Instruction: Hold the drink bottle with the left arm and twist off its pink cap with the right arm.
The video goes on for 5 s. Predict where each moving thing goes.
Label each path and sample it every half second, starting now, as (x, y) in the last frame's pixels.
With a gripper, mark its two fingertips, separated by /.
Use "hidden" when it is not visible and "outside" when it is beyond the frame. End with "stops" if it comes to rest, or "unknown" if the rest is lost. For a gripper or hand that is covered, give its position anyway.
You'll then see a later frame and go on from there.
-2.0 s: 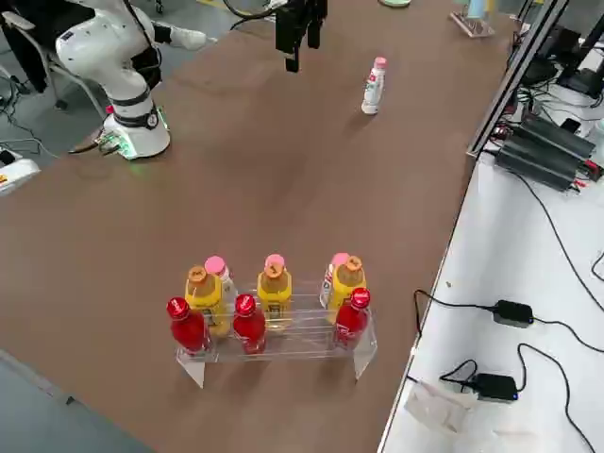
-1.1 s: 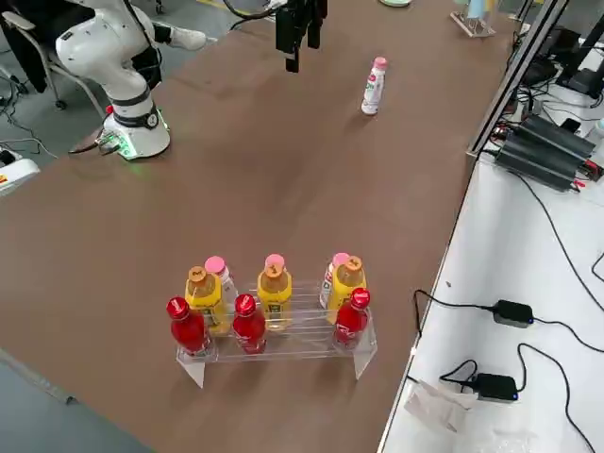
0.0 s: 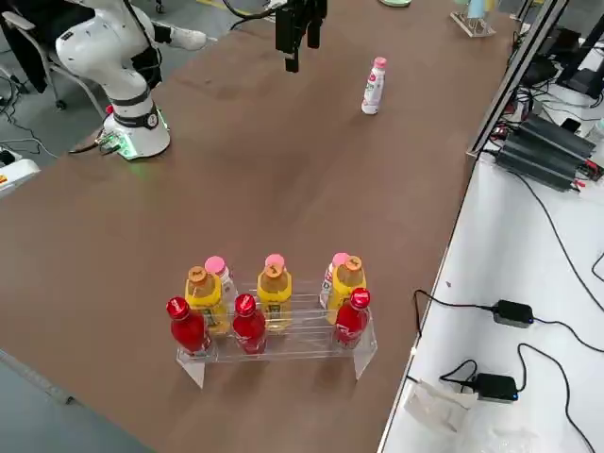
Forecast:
robot's left gripper: outside outside (415, 13)/(438, 20) (397, 42)/(418, 49) (389, 57)/(410, 64) (385, 67)/(407, 73) (377, 80)/(398, 86) (376, 81)/(398, 86) (373, 83)/(395, 87) (372, 83)/(393, 88) (367, 85)/(388, 89)
robot's right gripper: (293, 69)/(312, 48) (292, 69)/(312, 48) (282, 71)/(303, 50) (262, 71)/(285, 50) (262, 70)/(285, 49) (283, 63)/(300, 41) (309, 76)/(318, 53) (332, 78)/(335, 56) (348, 47)/(356, 31) (366, 56)/(377, 41) (371, 57)/(384, 44)

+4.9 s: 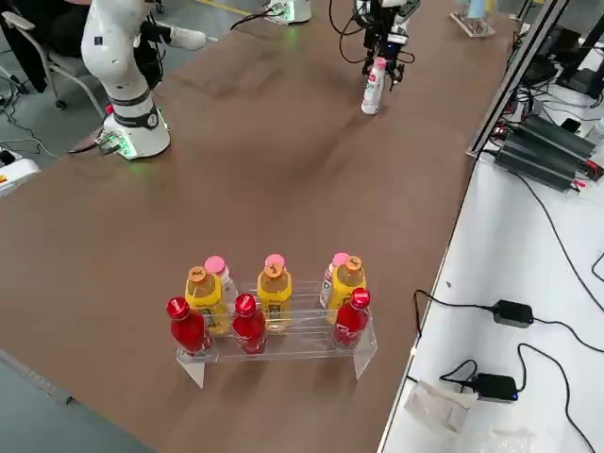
robot's left gripper: (368, 84)/(390, 89) (364, 85)/(385, 90) (364, 88)/(385, 93) (363, 89)/(385, 94) (360, 93)/(381, 98) (362, 96)/(380, 100) stops
robot's right gripper: (370, 56)/(383, 43) (371, 57)/(383, 46) (373, 60)/(383, 49) (373, 63)/(381, 54) (371, 65)/(379, 56) (373, 65)/(380, 57) (374, 64)/(382, 56) stops

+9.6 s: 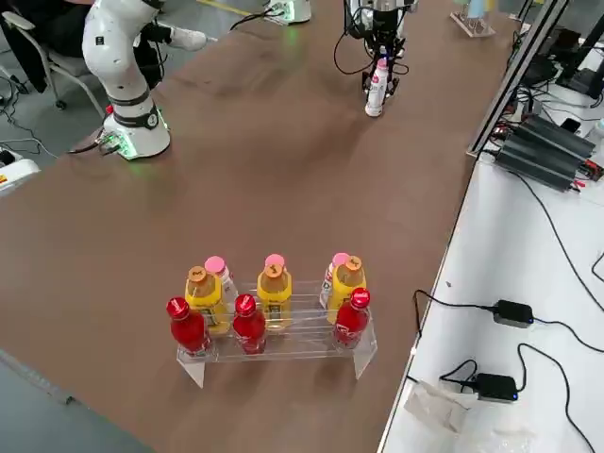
robot's right gripper: (388, 64)/(378, 61) (389, 64)/(378, 62) (390, 64)/(379, 62) (391, 64)/(380, 62) (390, 63)/(382, 62) (394, 63)/(380, 60) (398, 65)/(378, 55) (390, 58)/(383, 43) (390, 59)/(394, 43) (386, 65)/(391, 51) (384, 68)/(388, 56)

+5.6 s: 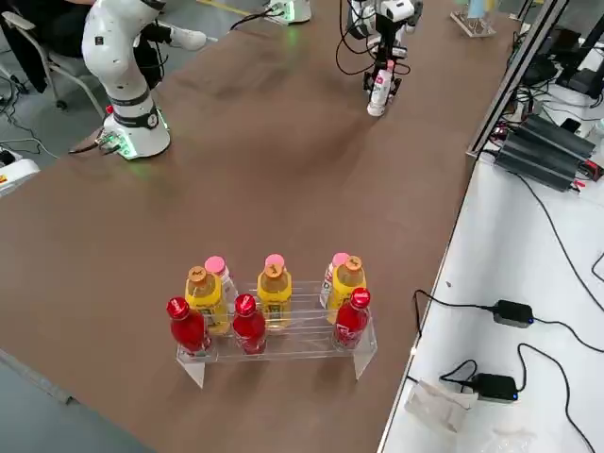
robot's right gripper: (384, 68)/(389, 57) (385, 68)/(389, 58) (386, 68)/(389, 60) (387, 67)/(389, 60) (388, 67)/(389, 60) (389, 67)/(388, 60) (392, 68)/(389, 61) (394, 67)/(390, 60) (394, 66)/(390, 60) (393, 66)/(389, 60) (394, 60)/(390, 54)

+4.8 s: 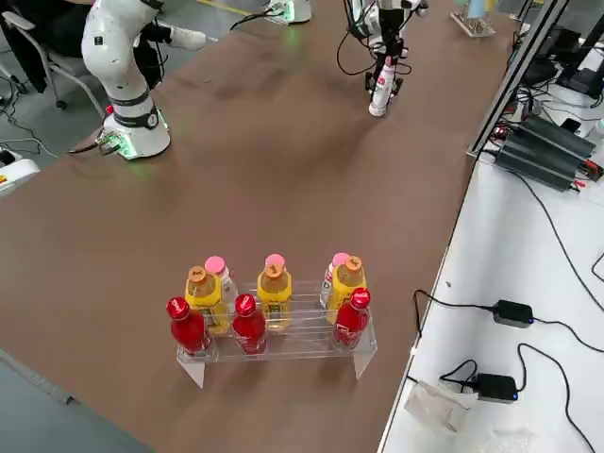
pink bottle cap: (390, 61) (388, 54) (376, 78) (363, 102) (351, 126) (350, 129) (349, 132) stops
robot's left gripper: (373, 99)/(387, 102) (374, 99)/(388, 102) (374, 99)/(390, 101) (374, 98)/(390, 101) (374, 97)/(392, 101) (374, 96)/(396, 99) (381, 92)/(403, 95) (390, 79)/(412, 82) (409, 38)/(429, 47) (412, 22)/(429, 34) (413, 20)/(428, 33)
robot's right gripper: (394, 62)/(390, 56) (389, 57)/(385, 51) (375, 92)/(372, 86) (358, 120)/(355, 113) (355, 128)/(352, 121) (352, 134)/(349, 127) (355, 133)/(350, 118) (363, 113)/(358, 97) (362, 105)/(359, 89) (339, 92)/(347, 75) (295, 79)/(315, 62)

